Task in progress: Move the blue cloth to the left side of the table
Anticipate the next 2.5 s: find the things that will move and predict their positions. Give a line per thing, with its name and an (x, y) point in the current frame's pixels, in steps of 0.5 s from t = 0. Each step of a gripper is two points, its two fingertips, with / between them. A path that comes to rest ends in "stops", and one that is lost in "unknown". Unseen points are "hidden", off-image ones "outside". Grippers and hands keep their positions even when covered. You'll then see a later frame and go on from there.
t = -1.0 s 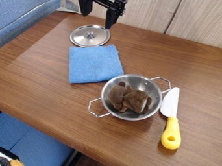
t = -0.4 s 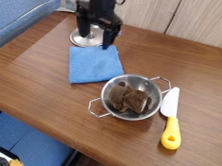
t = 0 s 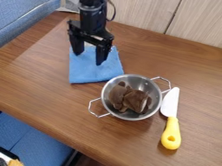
blue cloth: (95, 64) (92, 66) (83, 69) (66, 77) (48, 84) (47, 85)
black robot gripper: (77, 55)/(99, 65) (75, 61)/(96, 71) (66, 68)/(88, 76) (48, 75)/(71, 83) (30, 82)/(54, 89) (29, 66)/(55, 73)

